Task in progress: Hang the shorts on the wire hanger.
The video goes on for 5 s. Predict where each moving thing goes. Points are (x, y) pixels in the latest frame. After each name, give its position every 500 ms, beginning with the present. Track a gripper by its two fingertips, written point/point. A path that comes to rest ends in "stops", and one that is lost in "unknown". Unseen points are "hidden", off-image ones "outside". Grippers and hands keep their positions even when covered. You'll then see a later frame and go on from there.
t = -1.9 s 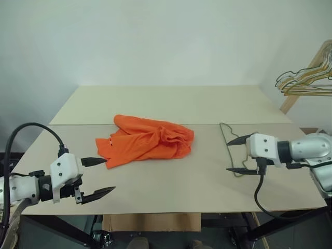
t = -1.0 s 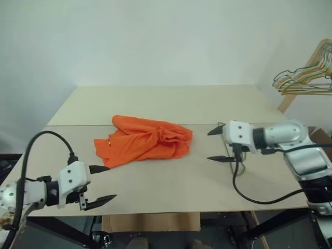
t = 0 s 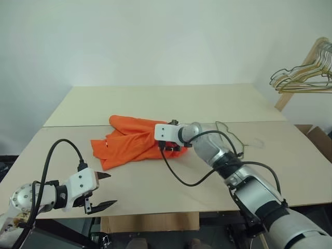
orange shorts: (141, 142) (139, 142) (139, 142) (138, 141) (138, 141) (139, 153) (140, 163) (144, 166) (144, 168) (145, 168) (145, 160)
green wire hanger: (231, 145) (230, 145) (229, 145) (228, 144) (227, 144) (225, 144) stops
left gripper: (111, 176)/(118, 200) (111, 176)/(117, 201) (111, 171)/(115, 188) (111, 166)/(113, 174) (110, 162)/(112, 164) (98, 176)/(98, 179) (88, 189)/(88, 192) (91, 190)/(91, 193) (96, 190)/(97, 194) (97, 191)/(98, 195) (96, 180)/(98, 184)
right gripper: (159, 135)/(158, 143) (158, 139)/(158, 141) (160, 139)/(160, 142) (161, 140)/(161, 143) (162, 141)/(162, 144) (174, 156)/(173, 161) (184, 172)/(184, 178) (189, 184)/(193, 193) (185, 191)/(188, 203) (188, 191)/(190, 199) (192, 179)/(194, 185)

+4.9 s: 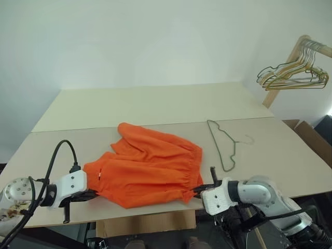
orange shorts: (145, 168) (144, 131) (143, 94) (148, 144) (150, 158) (151, 161) (151, 163) (150, 163) (144, 165) stops
green wire hanger: (224, 144) (220, 142) (216, 141) (214, 141) (214, 141) (215, 141) (216, 140) (215, 139) (209, 139) (207, 139) (211, 138)
left gripper: (98, 191)/(99, 195) (90, 134)/(92, 137) (82, 77)/(84, 80) (101, 167)/(101, 171) (103, 193)/(103, 198) (105, 193)/(104, 203) (115, 173)/(115, 193) (130, 147)/(132, 176) (136, 148)/(139, 176) (138, 150)/(141, 178) (138, 149)/(142, 176)
right gripper: (191, 189)/(193, 196) (196, 136)/(196, 142) (200, 84)/(199, 88) (193, 151)/(194, 155) (196, 165)/(199, 173) (203, 160)/(209, 178) (207, 149)/(209, 167) (209, 138)/(203, 150) (205, 145)/(202, 152) (202, 149)/(201, 151) (209, 148)/(208, 151)

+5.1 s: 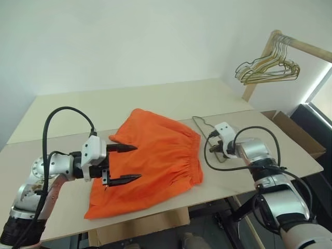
green wire hanger: (212, 137) (204, 122) (185, 120) (169, 129) (166, 134) (165, 131) (157, 108) (148, 85) (144, 72) (145, 75) (142, 76)
left gripper: (138, 148)/(142, 175) (142, 121)/(149, 132) (152, 115)/(157, 117) (164, 116)/(168, 118) (163, 122)/(165, 123) (159, 120)/(161, 121) (147, 98)/(149, 99) (134, 76)/(136, 77) (127, 63)/(129, 64) (127, 67)/(129, 69) (125, 68)/(128, 69)
right gripper: (210, 148)/(209, 150) (205, 132)/(204, 135) (188, 133)/(188, 135) (174, 143)/(174, 145) (171, 151)/(171, 153) (170, 154)/(170, 157) (175, 149)/(174, 154) (179, 143)/(179, 152) (172, 140)/(171, 149) (159, 140)/(157, 149) (156, 145)/(154, 148)

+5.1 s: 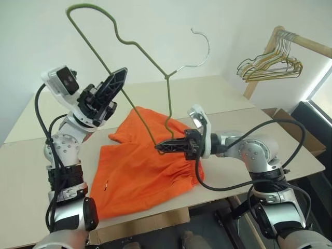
orange shorts: (146, 164) (147, 164) (145, 165) (144, 166) (146, 165) (149, 164) (149, 164) (153, 162) (152, 159) (148, 159) (144, 160)
green wire hanger: (142, 76) (179, 80) (236, 151) (231, 159) (226, 164) (219, 157) (210, 150) (204, 140) (196, 132) (186, 130) (176, 128)
left gripper: (125, 68)/(127, 69) (146, 115)/(154, 129) (145, 141)/(146, 165) (143, 151)/(141, 176) (142, 161)/(138, 186) (144, 158)/(141, 183) (145, 159)/(143, 184) (145, 160)/(143, 185) (148, 146)/(146, 171) (152, 122)/(150, 146) (156, 98)/(154, 122)
right gripper: (156, 146)/(155, 147) (177, 139)/(176, 140) (241, 195)/(240, 197) (240, 201)/(240, 203) (239, 206)/(239, 208) (231, 195)/(231, 197) (222, 186)/(221, 188) (213, 173)/(212, 175) (208, 163)/(207, 165) (204, 159)/(204, 161) (201, 155)/(200, 157)

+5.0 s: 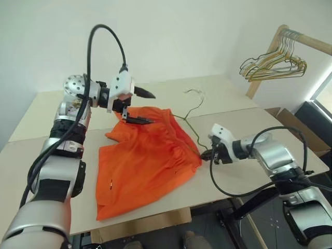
orange shorts: (144, 160) (140, 165) (140, 166) (140, 167) (139, 165) (137, 158) (134, 158) (134, 157) (137, 156) (149, 153) (155, 149)
green wire hanger: (176, 128) (167, 139) (164, 140) (163, 141) (161, 136) (156, 116) (157, 112) (156, 110) (154, 111) (150, 112) (152, 112)
left gripper: (156, 98)/(154, 122) (155, 116)/(150, 136) (149, 126)/(147, 134) (146, 133)/(147, 136) (144, 130)/(145, 132) (137, 116)/(139, 118) (139, 112)/(141, 114) (137, 110)/(139, 113) (136, 110)/(137, 113) (131, 110)/(133, 113) (132, 110)/(134, 113)
right gripper: (201, 155)/(200, 157) (196, 158)/(196, 160) (195, 157)/(194, 159) (195, 157)/(194, 159) (196, 147)/(192, 154) (218, 132)/(208, 143) (190, 151)/(181, 158) (180, 152)/(176, 154) (183, 150)/(182, 151) (195, 141)/(194, 143) (192, 131)/(192, 133)

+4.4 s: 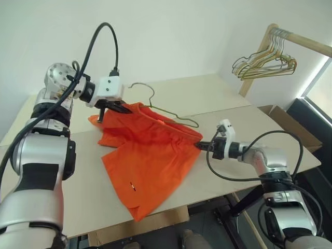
orange shorts: (148, 154) (153, 150) (159, 146) (163, 142) (165, 142) (168, 143) (169, 147) (171, 150) (175, 150) (185, 145) (186, 143)
green wire hanger: (150, 113) (152, 112) (154, 112) (155, 114) (158, 115) (159, 115) (161, 117) (164, 119) (169, 115) (184, 102) (188, 98)
left gripper: (131, 110)/(132, 113) (132, 110)/(134, 113) (134, 110)/(135, 113) (135, 113)/(136, 115) (139, 117)/(141, 119) (141, 117)/(142, 119) (142, 118)/(144, 120) (145, 120)/(146, 122) (134, 104)/(138, 121) (133, 91)/(140, 111) (131, 83)/(137, 102)
right gripper: (195, 143)/(195, 145) (192, 133)/(192, 135) (190, 122)/(190, 125) (188, 113)/(188, 115) (188, 113)/(188, 116) (191, 114)/(191, 122) (190, 118)/(190, 124) (189, 122)/(188, 124) (193, 120)/(192, 122) (207, 114)/(206, 116) (210, 113)/(209, 115)

